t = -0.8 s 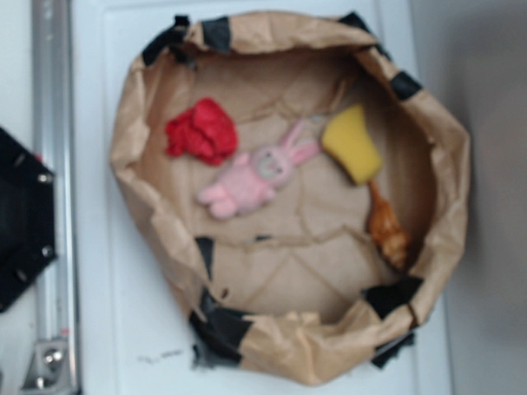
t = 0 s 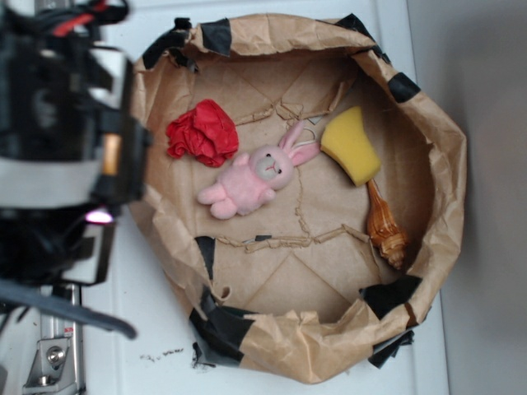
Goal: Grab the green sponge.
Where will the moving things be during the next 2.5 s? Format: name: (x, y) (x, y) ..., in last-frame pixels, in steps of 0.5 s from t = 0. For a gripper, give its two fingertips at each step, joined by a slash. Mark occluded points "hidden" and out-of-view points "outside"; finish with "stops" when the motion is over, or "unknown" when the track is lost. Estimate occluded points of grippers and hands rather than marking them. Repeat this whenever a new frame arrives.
black robot gripper: (111, 91)/(95, 239) (260, 96)/(223, 204) (329, 103)/(301, 189) (363, 116)/(339, 173) (358, 134)/(338, 175) (350, 148)/(333, 181)

